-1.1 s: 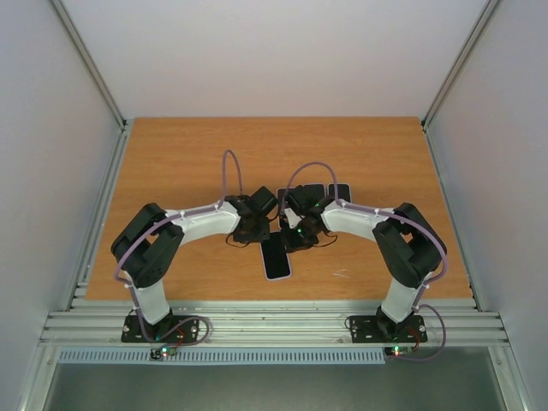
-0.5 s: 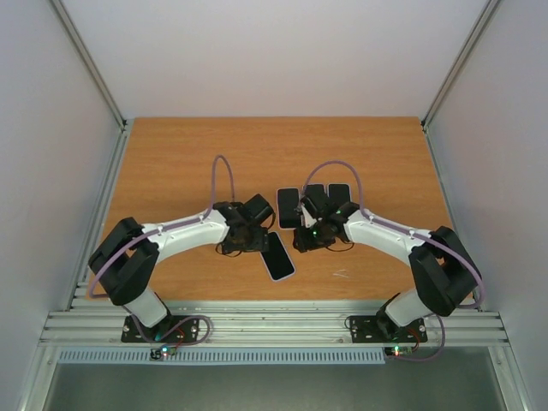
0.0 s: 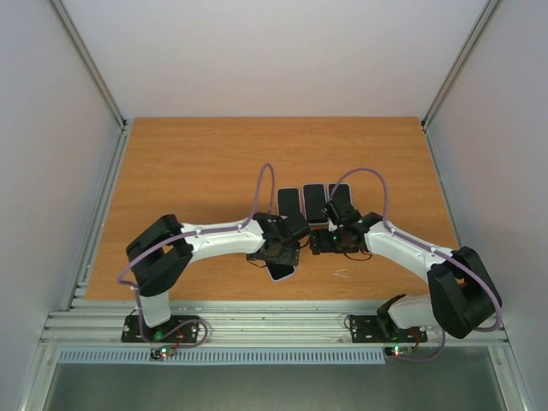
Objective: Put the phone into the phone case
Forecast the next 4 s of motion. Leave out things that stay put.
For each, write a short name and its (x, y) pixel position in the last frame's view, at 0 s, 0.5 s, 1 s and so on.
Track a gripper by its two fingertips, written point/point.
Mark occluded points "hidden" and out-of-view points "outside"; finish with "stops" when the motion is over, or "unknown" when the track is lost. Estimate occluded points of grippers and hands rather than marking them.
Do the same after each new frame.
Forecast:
black phone in lavender case: (277, 256) (271, 256) (258, 252) (254, 247) (254, 224) (262, 213) (266, 211) stops
robot's left gripper: (259, 250)/(291, 254) (257, 249)/(287, 256) (239, 258)/(269, 263) (240, 254)/(264, 256) (241, 231)/(264, 229) (249, 222)/(274, 219) (247, 221)/(276, 215) (192, 203)/(223, 193) (139, 211)/(175, 201)
robot's right gripper: (311, 250)/(334, 239) (317, 248)/(343, 239) (315, 248)/(341, 239) (314, 249)/(339, 240) (314, 249)/(340, 240) (314, 244)/(340, 235) (321, 234)/(349, 225) (351, 214)/(386, 207) (365, 210)/(402, 206)

